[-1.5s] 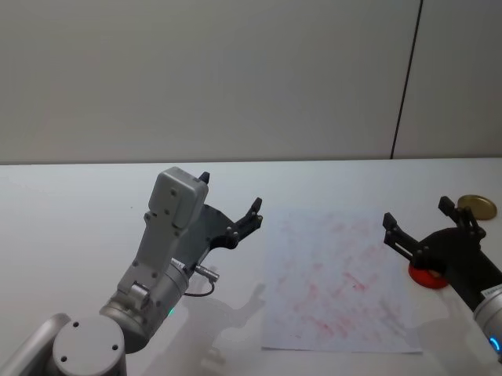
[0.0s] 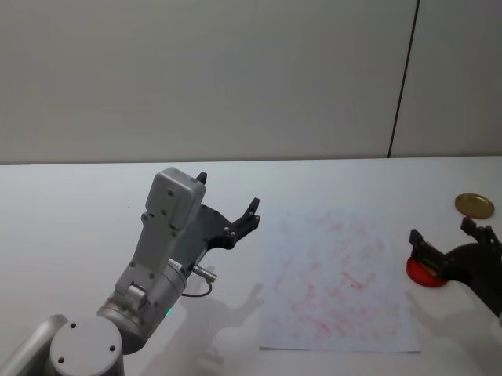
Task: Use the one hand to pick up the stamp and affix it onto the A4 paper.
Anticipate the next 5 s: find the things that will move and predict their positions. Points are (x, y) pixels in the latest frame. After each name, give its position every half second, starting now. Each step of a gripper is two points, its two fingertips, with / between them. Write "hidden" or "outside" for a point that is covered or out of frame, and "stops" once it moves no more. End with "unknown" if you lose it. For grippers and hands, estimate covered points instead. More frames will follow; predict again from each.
wooden stamp: (433, 259) (433, 259) (433, 259) (433, 259) (433, 259) (416, 251) (398, 244) (383, 259) (368, 274) (352, 290) (361, 271)
robot's right gripper: (414, 235)/(462, 223) (420, 248)/(467, 237) (416, 258)/(461, 248) (413, 264)/(451, 254) (418, 261)/(435, 256) (417, 255)/(428, 251) (388, 247)/(398, 243) (359, 268)/(368, 263) (349, 292)/(358, 287) (347, 297)/(356, 292) (353, 276)/(363, 271)

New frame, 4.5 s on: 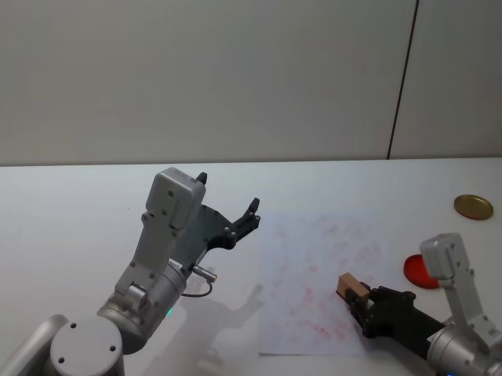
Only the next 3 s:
wooden stamp: (352, 290) (361, 271) (407, 240) (442, 238) (446, 240) (438, 250) (436, 257)
robot's right gripper: (347, 297)/(356, 292) (353, 276)/(363, 271) (399, 245)/(410, 241) (437, 240)/(448, 237) (438, 243)/(449, 240) (428, 253)/(437, 250) (415, 260)/(438, 253)

